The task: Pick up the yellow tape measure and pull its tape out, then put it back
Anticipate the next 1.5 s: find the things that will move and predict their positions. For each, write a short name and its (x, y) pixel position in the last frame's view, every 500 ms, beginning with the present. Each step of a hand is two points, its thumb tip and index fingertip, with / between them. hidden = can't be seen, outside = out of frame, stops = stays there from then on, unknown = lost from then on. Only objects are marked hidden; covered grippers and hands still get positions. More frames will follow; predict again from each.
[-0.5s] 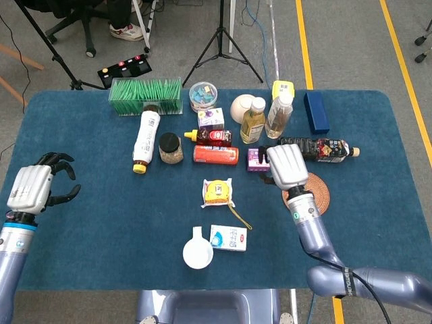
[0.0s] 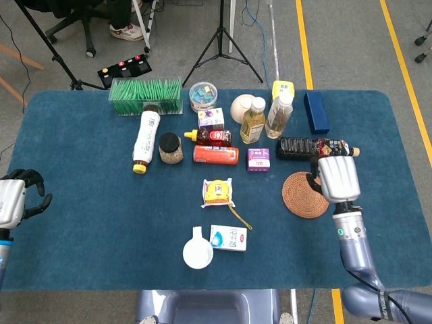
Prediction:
left robot hand: (51, 195)/(42, 194) (44, 215)/(35, 215) (45, 222)/(36, 222) (46, 226)/(37, 227)
right robot hand: (308, 175)/(315, 175) (350, 201)/(358, 207) (359, 210)/(367, 216) (364, 215)/(373, 221)

